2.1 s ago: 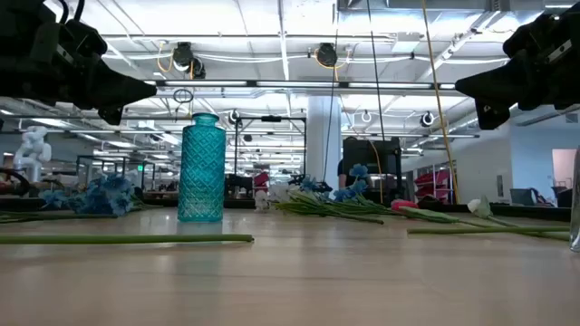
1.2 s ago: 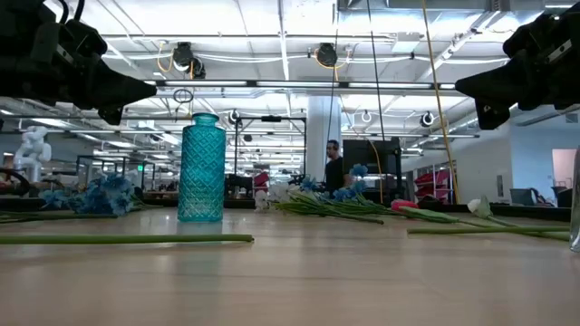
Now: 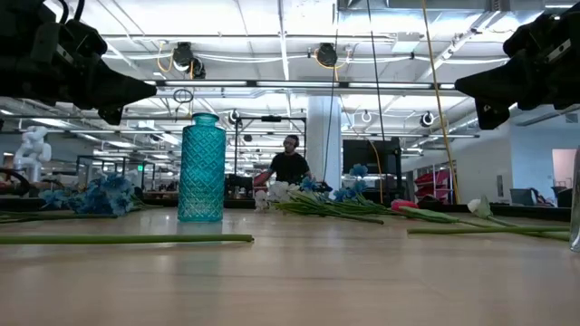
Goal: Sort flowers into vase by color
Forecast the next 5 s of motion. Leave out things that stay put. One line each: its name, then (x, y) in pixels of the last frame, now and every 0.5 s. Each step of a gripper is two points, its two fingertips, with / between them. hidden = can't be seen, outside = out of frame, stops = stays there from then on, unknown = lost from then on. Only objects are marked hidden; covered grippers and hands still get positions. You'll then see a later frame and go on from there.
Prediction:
blue flower bunch: (347, 197) (347, 197) (347, 197) (347, 197) (347, 197) (347, 197) (345, 197) (332, 194) (350, 102) (386, 22) hidden
pink tulip: (455, 219) (455, 219) (455, 219) (455, 219) (455, 219) (455, 219) (455, 219) (458, 220) (470, 220) stops
robot's right gripper: (456, 85)/(456, 85) (450, 88)/(450, 88) (393, 67)/(393, 67) (364, 96)/(364, 96) (394, 132)/(396, 132) (380, 159)/(395, 162) (367, 211)/(382, 211) (352, 219)/(353, 219) (358, 131)/(358, 131) (385, 8)/(385, 8) outside

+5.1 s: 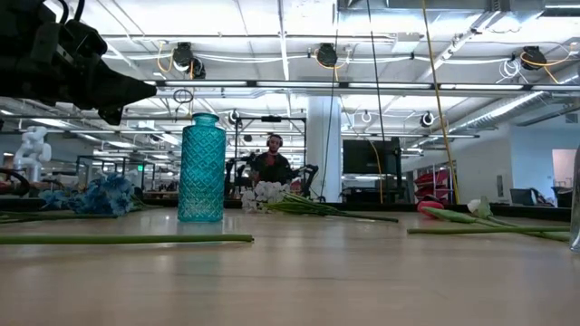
robot's left gripper: (154, 92)/(154, 92) (154, 92)/(154, 92) (154, 92)/(154, 92) (154, 92)/(154, 92) (154, 92)/(154, 92) (154, 92)/(154, 92) (154, 92)/(154, 92) (154, 92)/(154, 92) (154, 92)/(154, 92) (155, 71)/(155, 71) (155, 67)/(155, 67)
robot's right gripper: outside outside outside outside outside outside outside (530, 75)/(530, 75) (412, 98)/(412, 98) (375, 111)/(375, 111) (376, 111)/(376, 111)

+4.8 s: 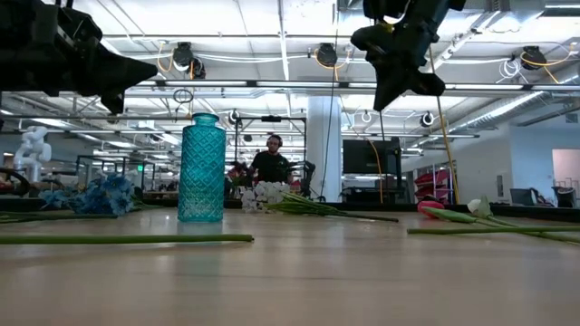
robot's left gripper: (155, 71)/(155, 71) (155, 64)/(154, 63) (155, 64)/(154, 64) (152, 39)/(152, 39) (158, 50)/(158, 50) (148, 53)/(148, 52) (74, 123)/(74, 123) (57, 141)/(47, 141) (46, 161)/(27, 160) (1, 206)/outside outside
robot's right gripper: (377, 110)/(377, 110) (376, 111)/(376, 111) (375, 112)/(375, 112) (375, 110)/(376, 110) (376, 109)/(376, 109) (382, 111)/(382, 112) (385, 113)/(385, 113) (385, 113)/(385, 113) (385, 113)/(385, 113) (392, 115)/(392, 115) (392, 115)/(392, 115)

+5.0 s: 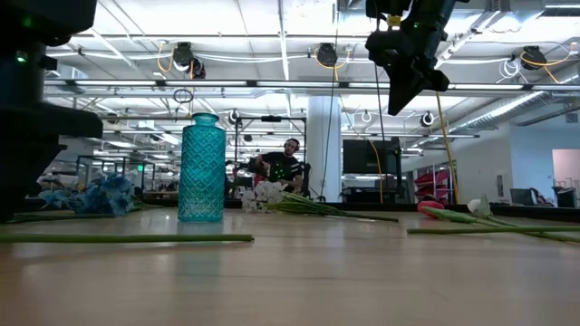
white flower bunch: (38, 216) (38, 216) (38, 216) (30, 202) (45, 154) (113, 88) (180, 21) (206, 18) (211, 27) (208, 23) (199, 32)
long green flower stem with leaf: (122, 238) (122, 237) (122, 238) (128, 238) (136, 238) stops
robot's left gripper: outside (17, 201)/outside outside outside outside (68, 90)/(67, 90) outside outside (213, 0)/outside (214, 24)/(214, 23) (207, 43)/(207, 43)
robot's right gripper: (392, 115)/(392, 115) (390, 114)/(390, 114) (387, 113)/(387, 113) (384, 112)/(384, 112) (378, 110)/(378, 110) (394, 112)/(394, 112) (387, 108)/(387, 108) (372, 99)/(372, 99) (371, 96)/(371, 96) stops

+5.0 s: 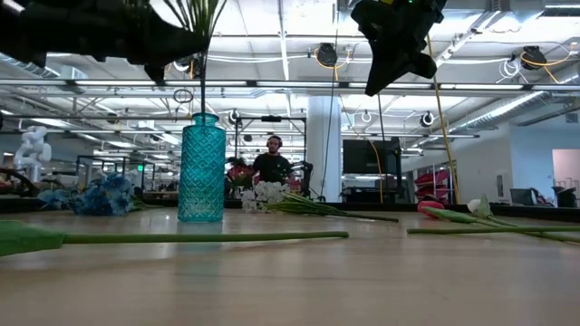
white flower bunch: (199, 32) (195, 47) (194, 53) (195, 60) (195, 70) stops
white flower bunch: (295, 203) (295, 203) (295, 203) (295, 203) (295, 203) (295, 203) (295, 203) (295, 203) (293, 203) (295, 173) (303, 98)
teal glass vase: (202, 169) (193, 169) (191, 169) stops
robot's left gripper: (207, 43)/(207, 43) (203, 64)/(202, 62) (199, 76)/(198, 74) (199, 85)/(196, 80) (200, 90)/(193, 73) (172, 91)/(162, 77) (124, 106)/(121, 88) (120, 110)/(122, 95) (122, 110)/(126, 96) (122, 110)/(125, 97) (118, 110)/(118, 95)
robot's right gripper: (369, 95)/(369, 95) (360, 100)/(360, 100) (345, 108)/(345, 108) (318, 88)/(318, 88) (318, 89)/(318, 89) (317, 95)/(317, 95) (302, 144)/(302, 144) (308, 180)/(315, 183) (297, 200)/(310, 201) (309, 214)/(311, 213) (311, 115)/(311, 115)

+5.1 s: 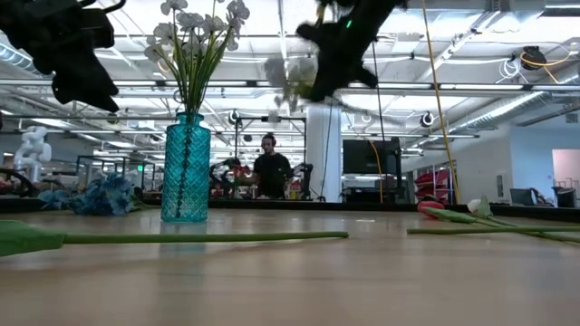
blue flower bunch: hidden hidden hidden (469, 26) (453, 27) stops
white flower bunch: (195, 72) (195, 72) (195, 72) (195, 72) (196, 73) (194, 74) (198, 74) (184, 73) (181, 72) (183, 71) (186, 71)
white flower bunch: (304, 88) (318, 24) (267, 16) (209, 24) (202, 34) (205, 46) (205, 56) (194, 60) (194, 62) (197, 63) (201, 63)
teal glass vase: (187, 169) (187, 169) (187, 169) (187, 169) (189, 169) (201, 169) (209, 169) (195, 169) stops
robot's left gripper: (117, 110)/(116, 95) (118, 110)/(115, 95) (116, 111)/(113, 95) (116, 119)/(113, 106) stops
robot's right gripper: (314, 99)/(314, 99) (326, 31)/(327, 31) outside outside outside (198, 5)/(198, 5) (192, 41)/(192, 41) (183, 55)/(185, 56) (192, 63)/(201, 71) (252, 55)/(261, 68) (350, 98)/(360, 103)

